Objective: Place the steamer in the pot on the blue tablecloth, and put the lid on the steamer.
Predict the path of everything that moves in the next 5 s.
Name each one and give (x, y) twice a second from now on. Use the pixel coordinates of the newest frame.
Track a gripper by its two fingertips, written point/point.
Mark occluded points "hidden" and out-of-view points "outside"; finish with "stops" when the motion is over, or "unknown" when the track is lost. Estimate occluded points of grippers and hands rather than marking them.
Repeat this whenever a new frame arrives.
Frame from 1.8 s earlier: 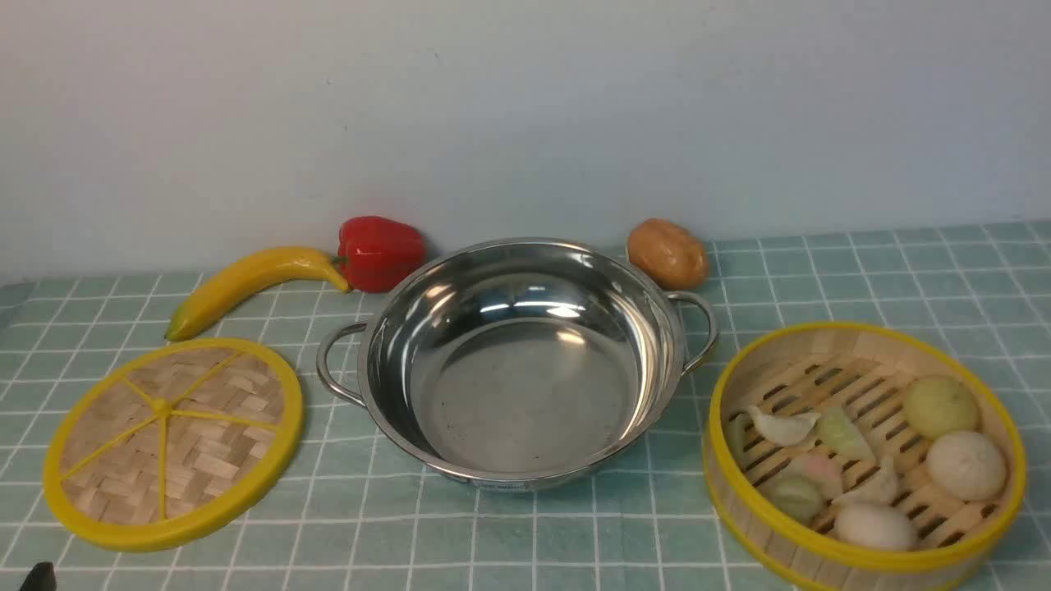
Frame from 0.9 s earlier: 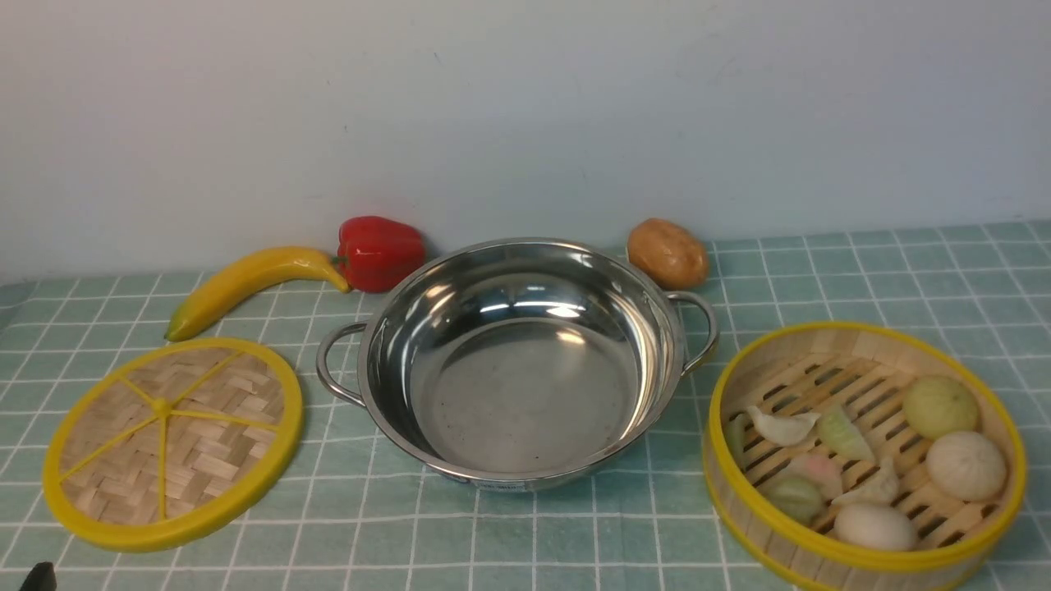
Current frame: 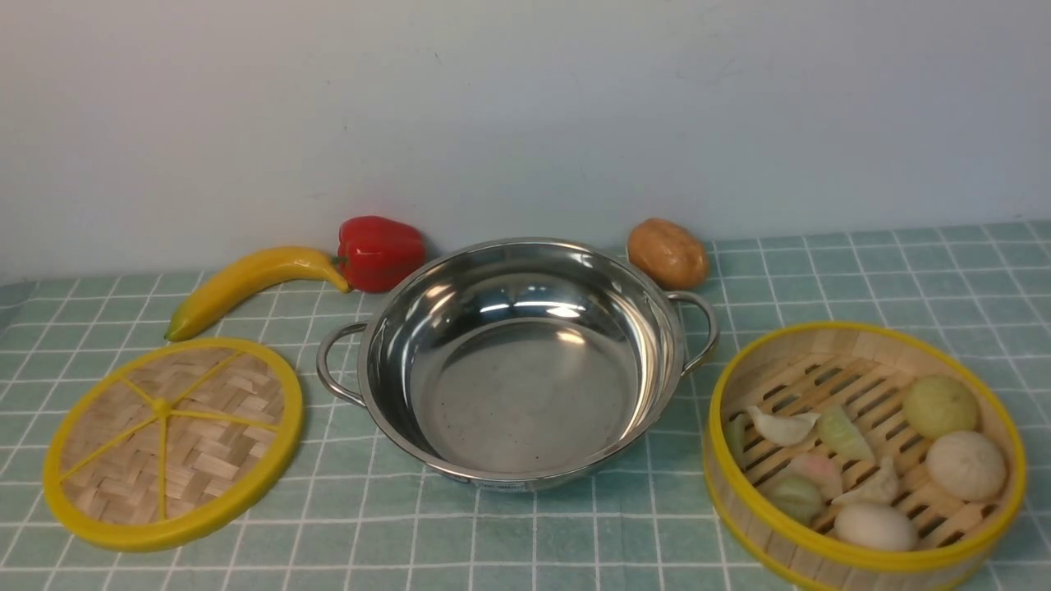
bamboo steamer basket with dumplings: (864, 458) (864, 458) (864, 458) (864, 458) (864, 458) (864, 458) (826, 358) (778, 233) (517, 294) (514, 343) (517, 351)
robot's left gripper: outside outside outside (36, 387)/(86, 390) (91, 428)/(135, 431) stops
robot's right gripper: outside outside outside outside (1014, 400)/outside (998, 436)/(1035, 435) (1034, 439)/(1046, 439) (939, 205)/(950, 204) (612, 245)/(620, 243) (615, 294)/(623, 292) (618, 302)/(627, 299)

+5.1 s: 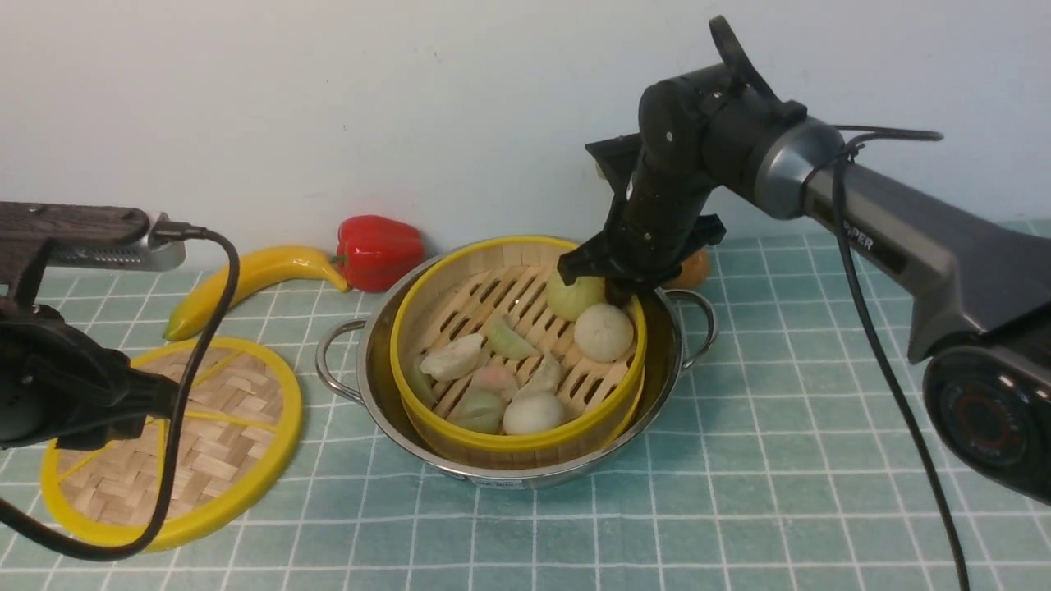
woven lid with yellow rim: (172, 443) (172, 443) (172, 443) (172, 443) (78, 304) (414, 207) (502, 312) (519, 337) (511, 333) stops
robot's left gripper: (89, 414)/(133, 417) (54, 381)/(98, 378) (107, 385)/(143, 380) (144, 416)/(177, 412) (43, 301)/(63, 301) (398, 169)/(415, 176) (497, 271)/(511, 279) (511, 296)/(525, 303) (500, 294)/(515, 301) (493, 289)/(507, 296) (493, 303)/(508, 310)
robot's right gripper: (611, 301)/(627, 297) (596, 168)/(652, 157) outside outside outside outside stops

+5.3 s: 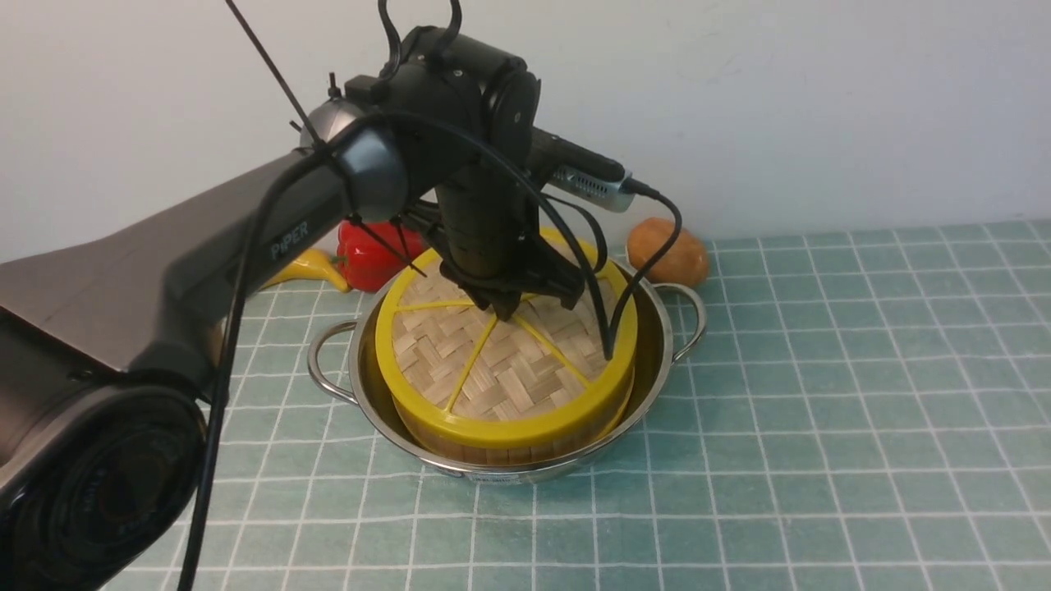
robot's left gripper: (493, 301)/(508, 309) (499, 294)/(513, 301) (499, 299)/(513, 306) (427, 189)/(498, 228) (250, 4)/(280, 15) (235, 373)/(236, 373) (193, 402)/(198, 405) outside/(9, 564) outside stops

